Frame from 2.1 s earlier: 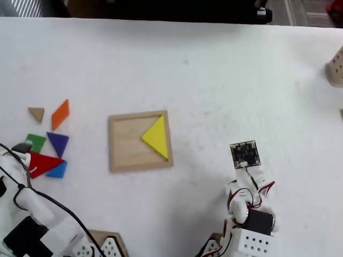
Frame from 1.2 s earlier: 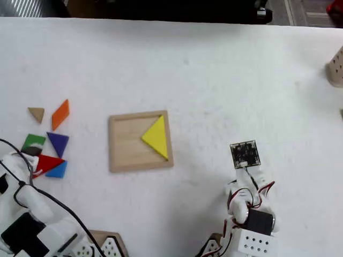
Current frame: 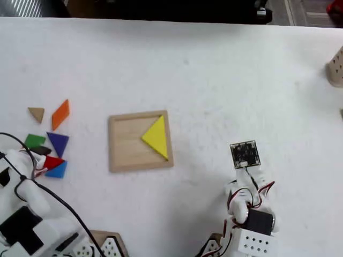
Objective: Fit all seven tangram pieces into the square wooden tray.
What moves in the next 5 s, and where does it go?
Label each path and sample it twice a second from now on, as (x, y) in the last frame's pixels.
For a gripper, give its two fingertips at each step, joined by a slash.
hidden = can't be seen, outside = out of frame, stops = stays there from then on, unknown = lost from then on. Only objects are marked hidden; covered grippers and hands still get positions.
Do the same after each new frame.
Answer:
red large triangle: (43, 163) (43, 163) (34, 158) (38, 154) (39, 152) (39, 154) (38, 157) stops
green square: (34, 143) (34, 143) (36, 137) (38, 134) (38, 133) (38, 133) (39, 131) stops
left gripper: (51, 151)/(28, 170) (50, 149)/(25, 167) (31, 148)/(19, 165) (26, 150)/(22, 165) (34, 149)/(22, 164) (48, 145)/(22, 163) (43, 139)/(22, 162) (50, 139)/(23, 162) (55, 143)/(25, 163) stops

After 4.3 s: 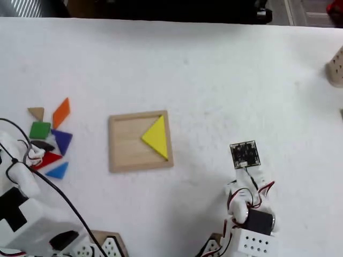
red large triangle: (40, 158) (40, 158) (40, 158) (40, 158) (40, 158) (24, 160) (22, 161) (20, 162) stops
left gripper: (56, 146)/(25, 164) (55, 146)/(25, 164) (55, 146)/(25, 164) (54, 146)/(24, 164) (50, 148)/(23, 164) (33, 152)/(16, 165) (26, 146)/(8, 166) (26, 148)/(4, 167) (27, 153)/(4, 168) (25, 151)/(3, 169) (31, 155)/(5, 169)

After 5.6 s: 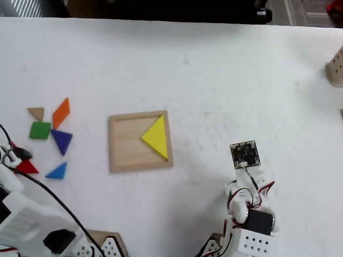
red large triangle: (19, 162) (19, 162) (11, 161) (11, 161) (11, 161) (11, 161) (9, 160) (32, 173) (45, 179) (51, 182) (51, 183)
blue small triangle: (58, 172) (58, 172) (58, 172) (58, 172) (58, 172) (58, 172) (58, 172) (59, 172) (64, 172) stops
left gripper: (33, 155)/(5, 169) (32, 156)/(5, 169) (11, 152)/(1, 168) (16, 155)/(1, 168) (16, 154)/(0, 168) (16, 155)/(0, 169) (2, 150)/(0, 170) (8, 159)/(3, 178) (31, 169)/(22, 183) (48, 169)/(33, 185) (64, 169)/(37, 185)

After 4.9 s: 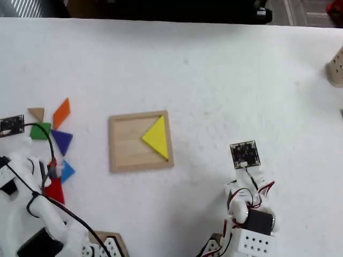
red large triangle: (51, 183) (51, 183) (51, 183) (50, 181) (50, 179) (47, 175) (58, 166) (82, 153) (115, 131) (131, 130) (138, 136)
left gripper: (62, 168)/(37, 185) (70, 173)/(38, 185) (68, 176)/(37, 186) (68, 175)/(37, 184) (68, 174)/(39, 181) (65, 170)/(36, 177) (74, 161)/(46, 168) (95, 150)/(69, 156) (127, 125)/(103, 137) (144, 116)/(118, 137) (150, 120)/(124, 142)

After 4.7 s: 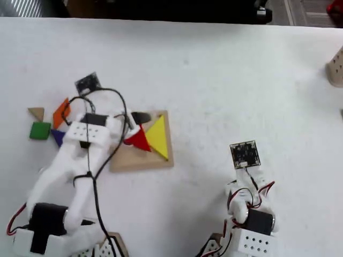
left gripper: (152, 117)/(124, 142) (149, 121)/(124, 141) (146, 126)/(125, 141) (148, 127)/(125, 139) (138, 128)/(111, 138) (112, 130)/(85, 140) (81, 132)/(57, 142) (79, 123)/(56, 133) (92, 105)/(71, 110) (92, 97)/(71, 100) (92, 97)/(71, 100)
right gripper: (230, 183)/(237, 182) (230, 183)/(237, 182) (230, 183)/(237, 182) (230, 183)/(237, 182) (230, 183)/(237, 182) (230, 181)/(237, 179) (230, 177)/(237, 176) (168, 161)/(174, 156) (132, 165)/(138, 160) (129, 160)/(135, 155) (143, 148)/(148, 144)

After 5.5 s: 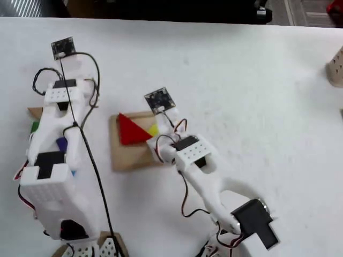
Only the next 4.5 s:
red large triangle: (131, 132) (131, 132) (131, 129) (131, 127) (131, 127) (131, 126) (131, 123) (132, 123) stops
left gripper: (92, 97)/(71, 100) (92, 97)/(71, 100) (92, 97)/(71, 100) (92, 97)/(71, 100) (92, 97)/(71, 100) (92, 97)/(71, 100) (93, 97)/(72, 100) (101, 101)/(82, 102) (117, 113)/(101, 111) (113, 115)/(96, 113)
right gripper: (151, 143)/(156, 139) (147, 146)/(153, 142) (148, 134)/(153, 131) (154, 122)/(160, 119) (151, 127)/(157, 124) (150, 128)/(156, 125) (150, 123)/(156, 120) (161, 117)/(167, 115) (177, 113)/(183, 112) (178, 113)/(184, 111)

